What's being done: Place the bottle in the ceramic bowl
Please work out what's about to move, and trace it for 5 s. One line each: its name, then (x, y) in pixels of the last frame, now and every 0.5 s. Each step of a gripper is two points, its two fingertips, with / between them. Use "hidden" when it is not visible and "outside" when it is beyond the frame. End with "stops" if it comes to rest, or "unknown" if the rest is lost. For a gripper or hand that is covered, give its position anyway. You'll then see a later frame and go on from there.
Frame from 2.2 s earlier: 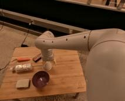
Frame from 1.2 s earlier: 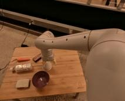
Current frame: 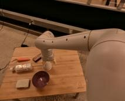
robot's right gripper: (44, 67)/(56, 65) (41, 66)/(53, 63) (31, 67)/(41, 60) (27, 68)/(36, 59) (27, 64)/(35, 55) (22, 66)/(25, 54) (15, 69)/(14, 57) (13, 68)/(13, 57) (15, 70)/(15, 60) (17, 71)/(17, 62) (16, 73)/(15, 63)

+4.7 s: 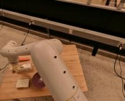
plastic bottle with white label: (22, 68) (22, 68) (22, 68) (22, 67) (22, 67) (23, 66) (24, 66) (29, 69) (34, 73) (37, 77) (37, 78)
robot's right gripper: (16, 72)/(16, 63) (16, 73)/(16, 63) (17, 74)/(16, 65) (17, 75)/(17, 65) (18, 72)/(18, 68) (17, 68)/(17, 67) (21, 65)/(21, 64) (24, 70)/(24, 69) (30, 73)/(30, 72) (34, 78)/(34, 77) (32, 85)/(33, 75)

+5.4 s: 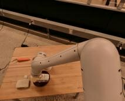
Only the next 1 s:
plastic bottle with white label: (37, 78) (40, 78) (40, 78)
robot's right gripper: (33, 86)/(34, 71) (33, 84)/(34, 70) (31, 79)/(33, 65)

